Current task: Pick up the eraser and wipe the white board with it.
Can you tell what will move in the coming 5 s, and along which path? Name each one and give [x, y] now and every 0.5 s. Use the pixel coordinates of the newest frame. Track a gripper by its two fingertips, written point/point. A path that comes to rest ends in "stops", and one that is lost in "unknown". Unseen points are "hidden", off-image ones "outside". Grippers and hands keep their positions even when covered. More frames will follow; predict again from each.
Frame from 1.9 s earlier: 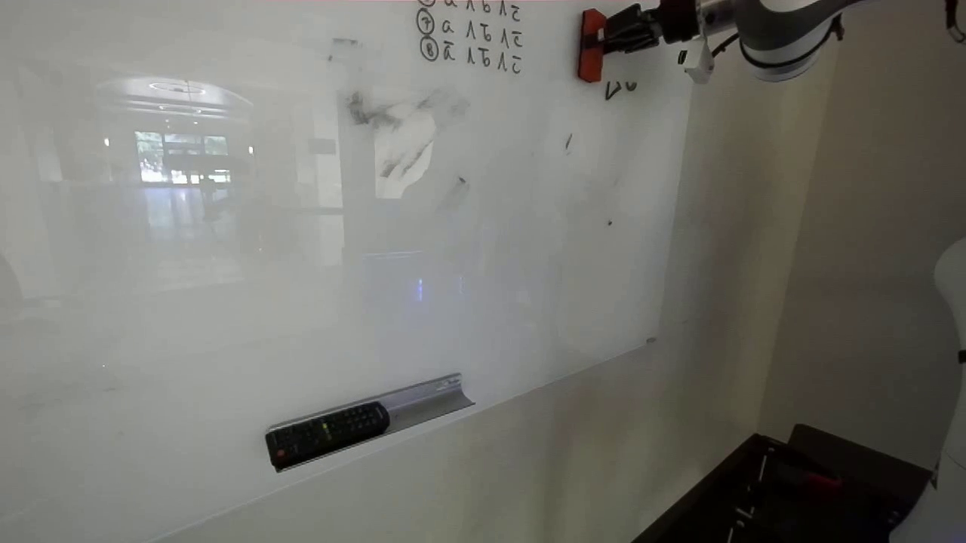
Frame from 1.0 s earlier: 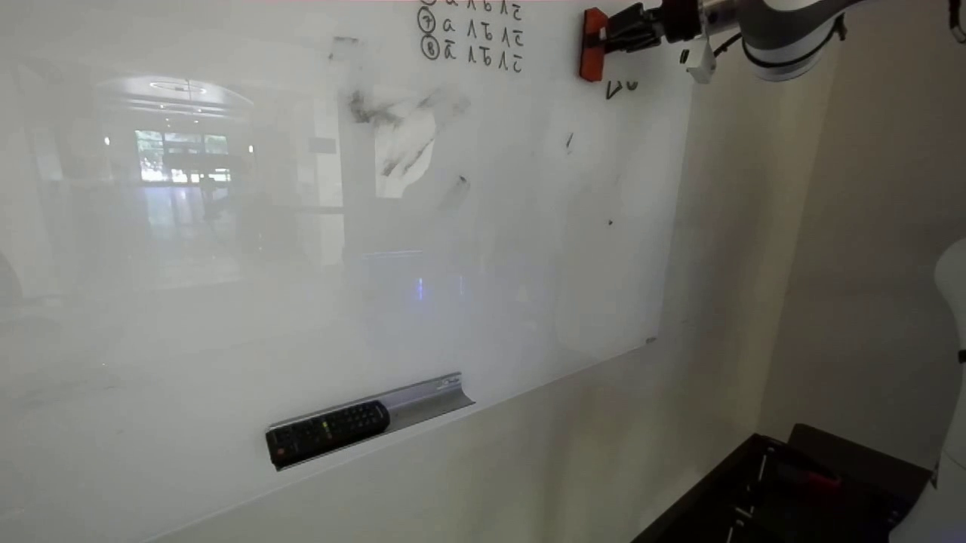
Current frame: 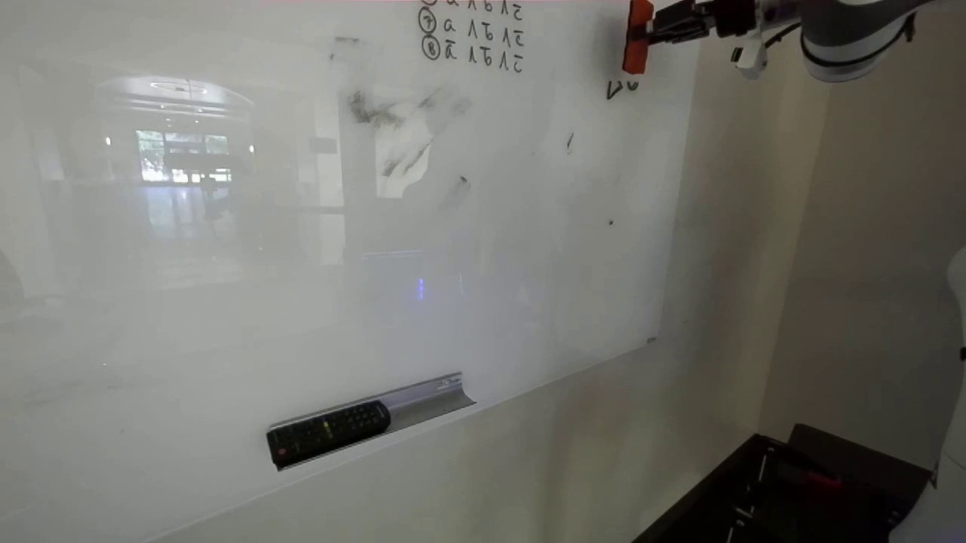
red whiteboard eraser: [637, 36] [657, 62] [667, 60] [659, 59] [625, 69] [591, 81] [546, 114] [531, 128] [528, 140] [499, 143] [492, 155]
gripper: [643, 40]/[634, 35] [664, 65]/[655, 61] [675, 63]/[666, 61] [665, 59]/[657, 56] [633, 70]/[625, 68] [594, 84]/[587, 82] [551, 115]/[543, 117] [538, 126]/[530, 129] [536, 137]/[527, 144] [509, 140]/[497, 147] [499, 138]/[486, 144]

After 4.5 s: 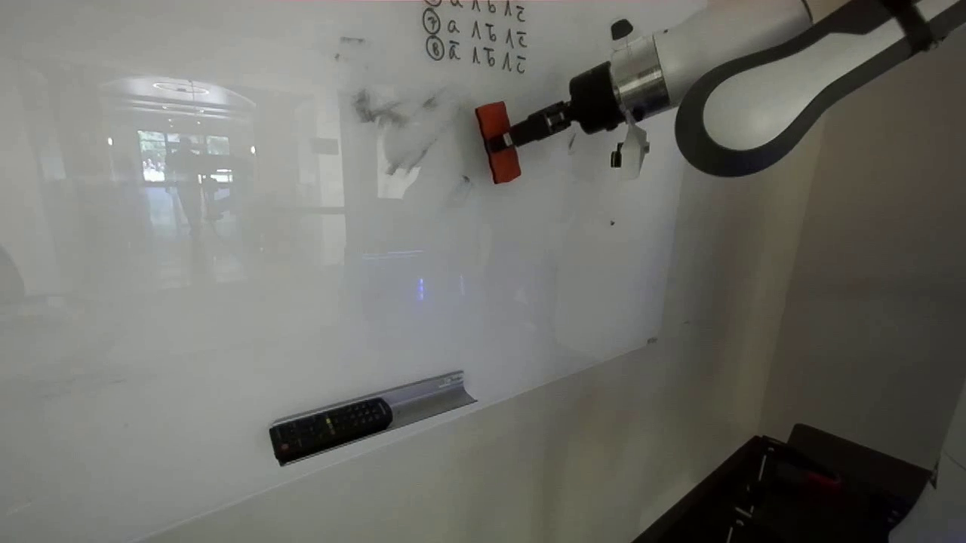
red whiteboard eraser: [497, 143] [492, 156] [488, 168] [486, 193] [490, 233] [492, 261] [487, 283] [480, 302] [476, 309] [472, 295] [462, 294]
gripper: [506, 139]/[494, 145] [499, 139]/[486, 144] [497, 156]/[485, 163] [494, 189]/[482, 197] [498, 225]/[487, 236] [502, 251]/[490, 262] [495, 271]/[484, 284] [486, 293]/[476, 310] [482, 301]/[472, 318] [483, 283]/[472, 298] [467, 279]/[454, 296]

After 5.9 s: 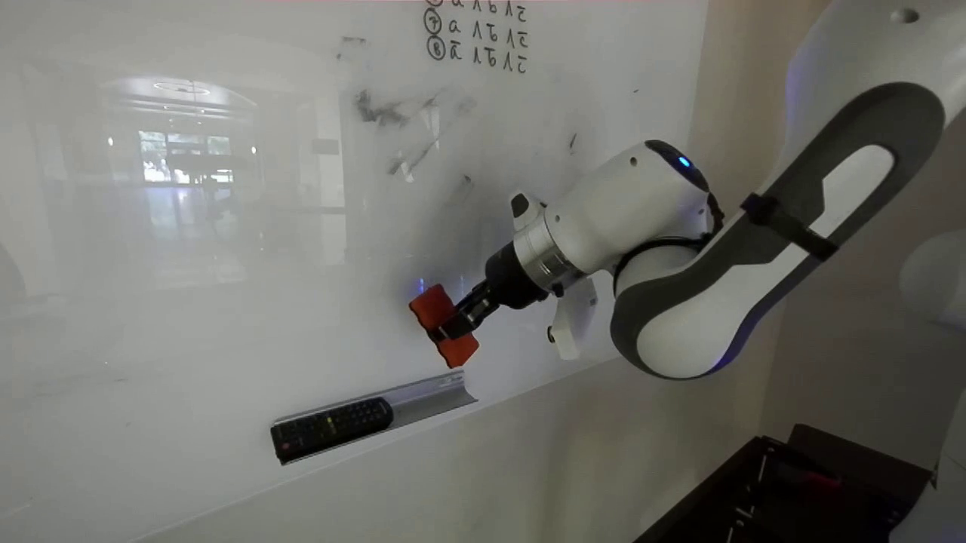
red whiteboard eraser: [444, 326] [441, 334] [424, 314] [429, 318] [441, 343] [444, 357] [440, 362] [434, 367] [430, 371] stops
gripper: [453, 314]/[437, 332] [451, 322]/[435, 340] [438, 303]/[419, 320] [438, 305]/[415, 321] [452, 331]/[430, 348] [458, 349]/[437, 367] [449, 347]/[428, 365] [442, 360]/[420, 378] [447, 355]/[411, 384] [441, 353]/[400, 386] [480, 335]/[442, 364]

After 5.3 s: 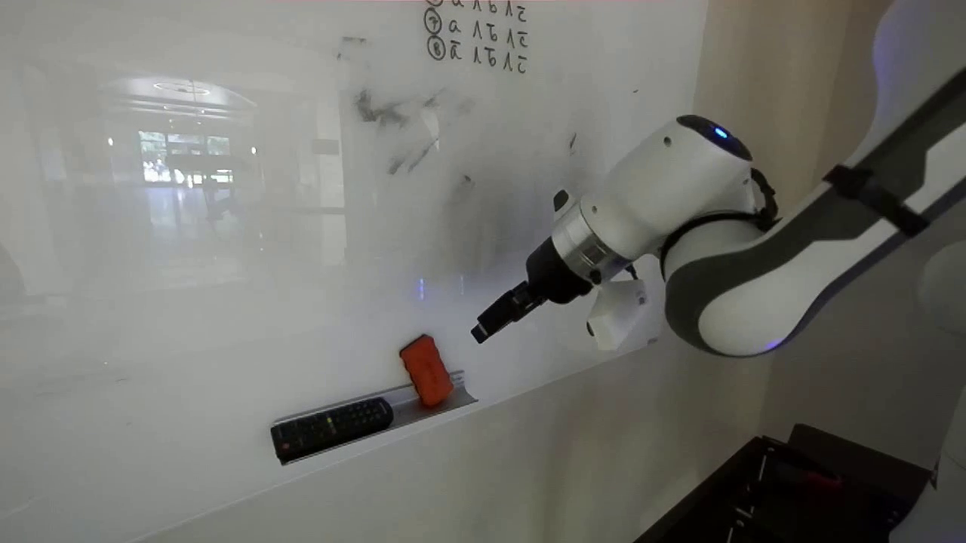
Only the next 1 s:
gripper: [512, 311]/[478, 333] [532, 309]/[499, 322] [576, 293]/[544, 302]

